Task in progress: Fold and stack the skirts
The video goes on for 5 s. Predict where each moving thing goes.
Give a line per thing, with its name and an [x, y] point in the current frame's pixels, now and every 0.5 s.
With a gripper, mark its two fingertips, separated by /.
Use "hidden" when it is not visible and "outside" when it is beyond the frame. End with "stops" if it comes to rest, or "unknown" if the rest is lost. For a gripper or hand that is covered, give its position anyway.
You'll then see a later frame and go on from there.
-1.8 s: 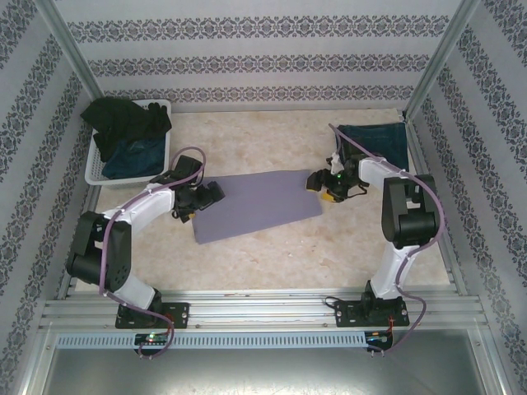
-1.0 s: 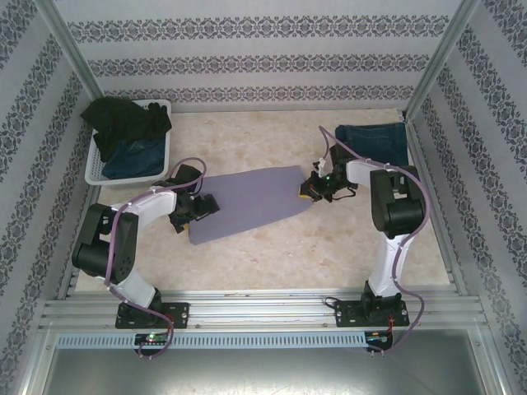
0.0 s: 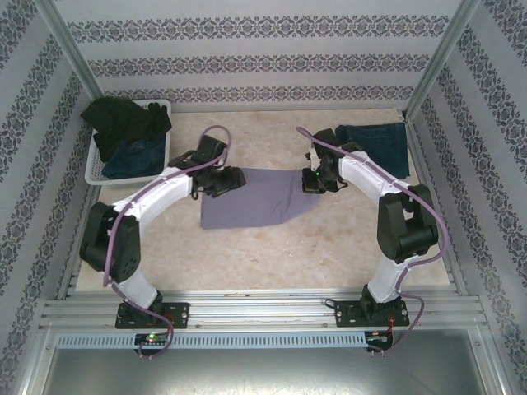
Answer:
lavender skirt: [257, 197] [257, 197] [246, 195] [247, 197] [247, 197] [246, 198] [242, 198] [239, 199] [239, 200] [240, 201] [250, 203]
robot's left gripper: [227, 190]/[241, 184] [262, 202]/[262, 202] [263, 202]/[264, 202] [257, 200]/[259, 199] [205, 199]/[207, 198] [214, 205]/[214, 205] [218, 205]/[218, 205] [202, 210]/[210, 206] [182, 195]/[193, 190] [234, 211]/[240, 208] [228, 202]/[237, 199]
robot's right gripper: [307, 191]/[307, 191] [307, 190]/[308, 190] [272, 181]/[272, 181] [279, 203]/[279, 203] [281, 201]/[281, 201] [267, 186]/[267, 186] [234, 194]/[235, 194] [224, 198]/[231, 200] [218, 174]/[240, 180] [225, 163]/[244, 170] [255, 191]/[275, 204]

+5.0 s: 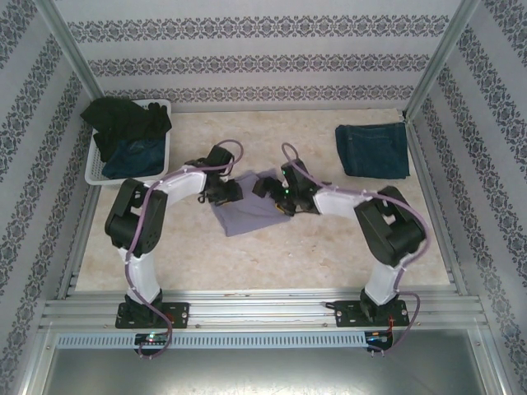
lavender skirt: [250, 203] [255, 204] [253, 205] [253, 206] [253, 206] [253, 206] [252, 206] [262, 196] [308, 171] [351, 138] [369, 139]
robot's left gripper: [228, 201]/[238, 199] [233, 204]/[242, 199] [230, 214]/[238, 210] [231, 212]/[240, 208] [230, 202]/[241, 196] [230, 214]/[240, 209] [231, 213]/[241, 209] [229, 211]/[241, 205] [197, 198]/[221, 183] [190, 196]/[215, 181] [183, 199]/[209, 183]
robot's right gripper: [255, 192]/[275, 205] [280, 176]/[290, 180] [256, 189]/[263, 190] [265, 182]/[274, 182] [279, 187]/[302, 193] [272, 198]/[291, 205] [258, 205]/[269, 208] [271, 199]/[272, 199] [323, 160]/[324, 160] [362, 126]/[363, 126] [387, 142]/[388, 141]

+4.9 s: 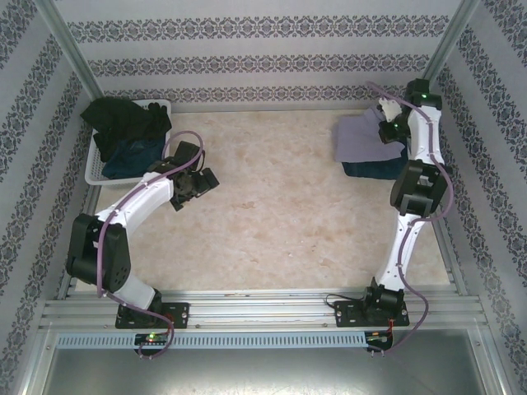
lavender skirt: [368, 137] [373, 144] [376, 148] stops
black skirt: [123, 123] [123, 123] [123, 123] [123, 123] [123, 123] [123, 123] [123, 123] [126, 123] [160, 105] [228, 161] [273, 207]
robot's left gripper: [185, 200]/[210, 185] [181, 194]/[206, 178] [177, 193]/[203, 177] [172, 196]/[199, 180] [159, 196]/[185, 179] [125, 161]/[151, 144] [116, 126]/[136, 108] [145, 129]/[145, 128] [136, 79]/[137, 78] [244, 167]/[248, 166] [222, 178]/[249, 176]
robot's right gripper: [384, 138]/[385, 138] [395, 144]/[396, 143] [401, 135]/[428, 132] [355, 127]/[374, 135] [358, 152]/[377, 161] [345, 125]/[366, 137] [289, 145]/[309, 153] [286, 143]/[307, 151] [294, 141]/[315, 152] [315, 136]/[338, 149] [288, 160]/[310, 167]

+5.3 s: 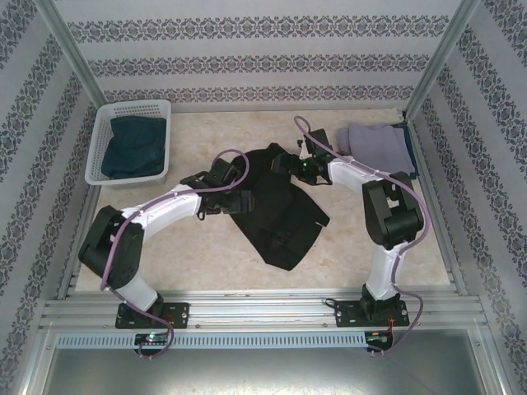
black skirt: [273, 207] [271, 208] [231, 178] [234, 184] [234, 184] [234, 184] [234, 185] [237, 185] [245, 186] stops
robot's left gripper: [222, 207]/[247, 205] [238, 206]/[239, 206] [224, 168]/[224, 168] [195, 181]/[221, 180] [188, 218]/[212, 203] [190, 216]/[211, 198] [188, 217]/[209, 198] [190, 202]/[211, 189] [218, 189]/[229, 182] [216, 191]/[228, 185] [225, 202]/[234, 199]
robot's right gripper: [276, 168]/[297, 176] [281, 175]/[282, 175] [288, 167]/[303, 180] [305, 170]/[321, 180] [298, 169]/[309, 171] [293, 168]/[301, 173] [296, 174]/[300, 176] [307, 157]/[307, 157] [308, 163]/[308, 163] stops

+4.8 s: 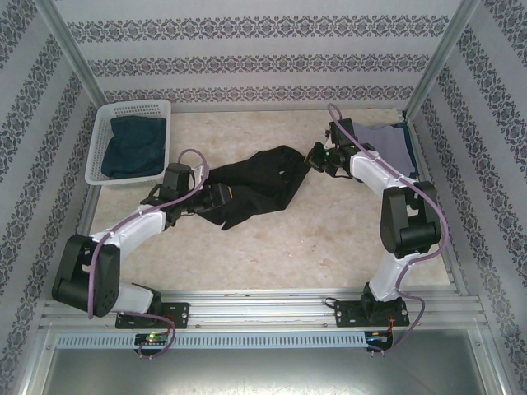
black skirt: [245, 186] [247, 186] [249, 150] [251, 114] [254, 78] [254, 145] [254, 198] [255, 200] [258, 206] [256, 208] [254, 209]
robot's left gripper: [220, 199]/[231, 194] [227, 199]/[233, 197] [205, 170]/[206, 170] [185, 115]/[186, 115] [177, 33]/[178, 33] [189, 164]/[189, 164] [161, 226]/[184, 211] [210, 222]/[234, 209] [214, 262]/[235, 243] [200, 243]/[223, 226] [212, 263]/[236, 248]
robot's right gripper: [308, 162]/[308, 162] [307, 161]/[308, 162] [334, 144]/[334, 144] [350, 103]/[351, 104] [334, 50]/[334, 50] [315, 158]/[315, 158] [319, 215]/[334, 228] [288, 190]/[307, 203] [295, 221]/[316, 237] [278, 171]/[299, 181] [254, 151]/[273, 159]

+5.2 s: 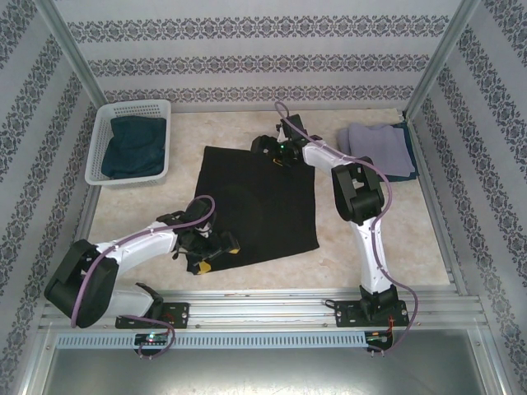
black skirt: [254, 209] [256, 193] [254, 191] [254, 191] [254, 191] [254, 191] [254, 191] [255, 186] [257, 175] [258, 173] [257, 185]
robot's left gripper: [211, 268]/[235, 253] [217, 241]/[242, 228] [192, 234]/[216, 217] [190, 257]/[200, 245] [198, 247]/[200, 244] [198, 242]/[199, 242] [199, 242]/[199, 241] [196, 241]/[197, 241] [200, 170]/[200, 169] [209, 154]/[210, 154] [199, 199]/[199, 199]
robot's right gripper: [255, 150]/[274, 160] [256, 128]/[273, 141] [282, 121]/[304, 134] [324, 158]/[345, 173] [322, 157]/[343, 171] [314, 216]/[326, 228] [311, 218]/[319, 227] [317, 223]/[317, 223] [321, 182]/[321, 182] [309, 164]/[310, 164] [315, 190]/[315, 190]

